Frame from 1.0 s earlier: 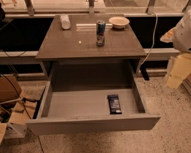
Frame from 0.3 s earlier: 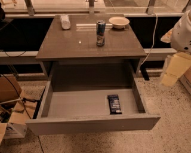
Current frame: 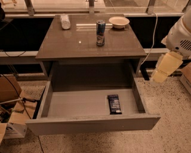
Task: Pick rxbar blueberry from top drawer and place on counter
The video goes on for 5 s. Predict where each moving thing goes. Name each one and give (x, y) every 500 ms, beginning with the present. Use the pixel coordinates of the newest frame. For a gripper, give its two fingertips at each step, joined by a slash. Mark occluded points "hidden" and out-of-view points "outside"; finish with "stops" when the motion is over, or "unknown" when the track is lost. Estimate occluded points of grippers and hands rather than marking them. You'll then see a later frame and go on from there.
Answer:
robot gripper with yellow fingers: (154, 84)/(162, 42) (149, 85)/(160, 45) (136, 88)/(151, 53) (124, 92)/(141, 61) (119, 95)/(136, 66) (114, 98)/(131, 72) (110, 99)/(127, 75) (105, 95)/(128, 82) (100, 94)/(129, 88) (102, 98)/(132, 96) (103, 104)/(135, 105)

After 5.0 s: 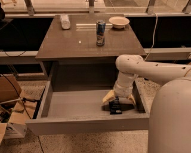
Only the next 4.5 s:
dark blue rxbar blueberry bar: (115, 104) (115, 104) (116, 105) (118, 104) (121, 97) (126, 86) (130, 72) (129, 59) (121, 45) (115, 38)
robot gripper with yellow fingers: (103, 104)/(135, 105) (105, 109)/(135, 108) (112, 111)/(132, 111) (114, 111)/(128, 111) (117, 104)/(129, 105) (122, 94)/(134, 95) (127, 81)/(138, 82) (126, 68)/(137, 69) (119, 56)/(129, 55) (112, 48)/(122, 47)

